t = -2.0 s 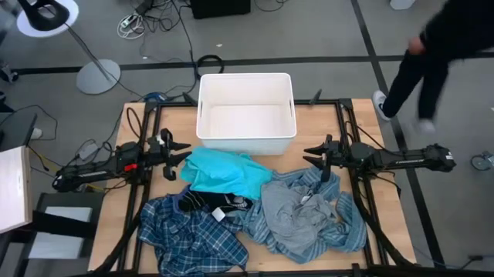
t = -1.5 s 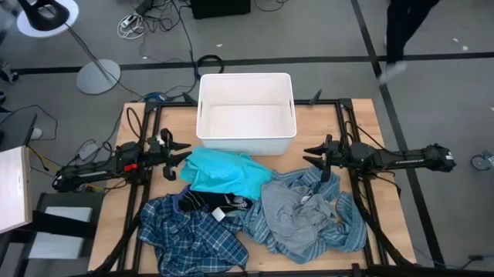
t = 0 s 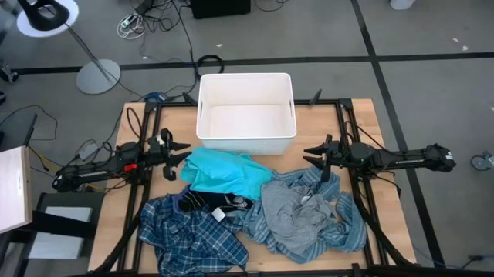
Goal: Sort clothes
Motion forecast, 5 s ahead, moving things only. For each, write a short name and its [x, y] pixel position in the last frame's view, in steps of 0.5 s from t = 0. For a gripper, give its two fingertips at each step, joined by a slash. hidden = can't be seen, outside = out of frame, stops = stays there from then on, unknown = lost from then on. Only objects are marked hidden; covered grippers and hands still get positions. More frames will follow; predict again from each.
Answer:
robot's right gripper: [303, 156]/[304, 150] [303, 156]/[304, 150] [303, 156]/[304, 150] [303, 156]/[304, 150] [303, 156]/[304, 150] [303, 154]/[304, 148] [318, 136]/[318, 129] [321, 131]/[321, 123] [298, 181]/[298, 175] [287, 214]/[287, 208] [283, 212]/[283, 211]

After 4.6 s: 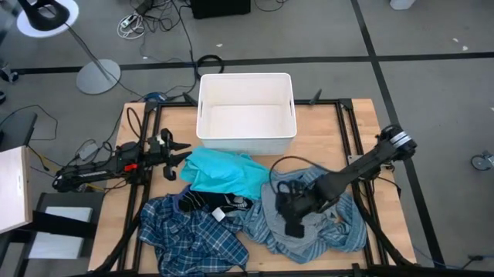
gray shirt: [296, 215] [297, 212] [298, 190] [270, 123] [257, 101] [262, 117] [267, 133] [269, 140] [269, 140] [269, 140] [260, 127]
robot's right gripper: [283, 217]/[283, 211] [286, 208]/[286, 208] [279, 164]/[279, 164] [270, 57]/[270, 57] [257, 15]/[257, 15] [245, 80]/[245, 80] [259, 99]/[263, 94] [283, 116]/[288, 107] [289, 158]/[295, 150] [263, 167]/[269, 160] [246, 144]/[246, 144]

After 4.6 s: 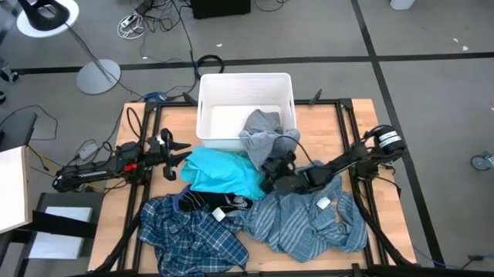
gray shirt: [269, 140] [257, 124] [246, 108] [249, 114] [252, 121] [252, 122] [252, 122] [252, 122] [252, 122] hidden [252, 123]
turquoise garment: [226, 173] [226, 173] [226, 173] [226, 173] [226, 173] [226, 173] [226, 173] [228, 171] [231, 169] [233, 125] [239, 100]
robot's right gripper: [260, 164]/[265, 158] [242, 131]/[242, 131] [236, 73]/[236, 73] [255, 107]/[258, 104] [274, 117]/[279, 109] [278, 161]/[281, 150] [246, 184]/[248, 175] [241, 183]/[241, 182] [235, 159]/[235, 159] [235, 93]/[235, 92] [245, 83]/[245, 83]

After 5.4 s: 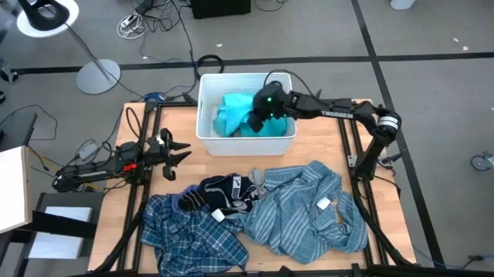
robot's left gripper: [191, 146]/[192, 152] [191, 146]/[192, 152] [191, 146]/[192, 152] [189, 140]/[190, 145] [193, 151]/[193, 157] [220, 184]/[220, 191] [221, 196]/[222, 200] [217, 198]/[217, 198] [222, 197]/[222, 200] [218, 191]/[218, 198] [214, 192]/[214, 197]
robot's right gripper: [250, 114]/[252, 111] [251, 105]/[256, 98] [283, 127]/[286, 118] [290, 167]/[293, 160] [289, 174]/[291, 169] [286, 175]/[289, 170] stops

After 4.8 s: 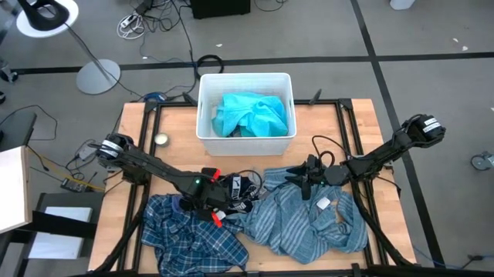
navy garment with white print: [230, 192] [231, 192] [232, 172] [236, 123] [234, 101] [226, 115] [223, 120] stops
black striped sock: [196, 201] [196, 201] [196, 201] [196, 201] [196, 201] [196, 201] [196, 201] [197, 199] [198, 197] [200, 195] [210, 176]
robot's left gripper: [215, 191]/[214, 197] [213, 192]/[213, 193] [227, 146]/[227, 146] [229, 53]/[229, 53] [232, 78]/[233, 80] [237, 98]/[241, 105] [215, 114]/[219, 122] [192, 167]/[196, 174] [193, 198]/[197, 204] [192, 194]/[195, 199] [196, 187]/[196, 187]

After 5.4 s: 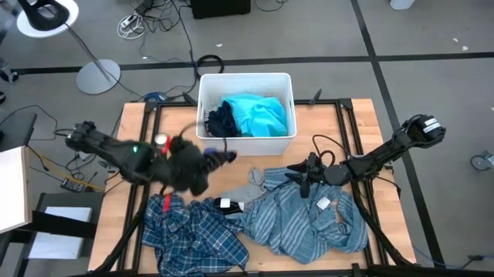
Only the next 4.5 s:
black striped sock: [218, 161] [227, 117] [236, 120] [242, 147] [242, 148] [242, 153] [242, 174] [242, 183] stops
purple sock: [206, 160] [216, 120] [223, 124] [228, 152] [228, 154] [227, 158] [223, 176] [222, 183] stops
robot's left gripper: [209, 158]/[209, 158] [221, 105]/[221, 105] [228, 125]/[228, 125] [230, 145]/[230, 146] [230, 146]/[230, 146] [230, 146]/[230, 146] [228, 144]/[229, 148] [226, 158]/[227, 162] [218, 172]/[220, 174] [216, 184]/[216, 187]

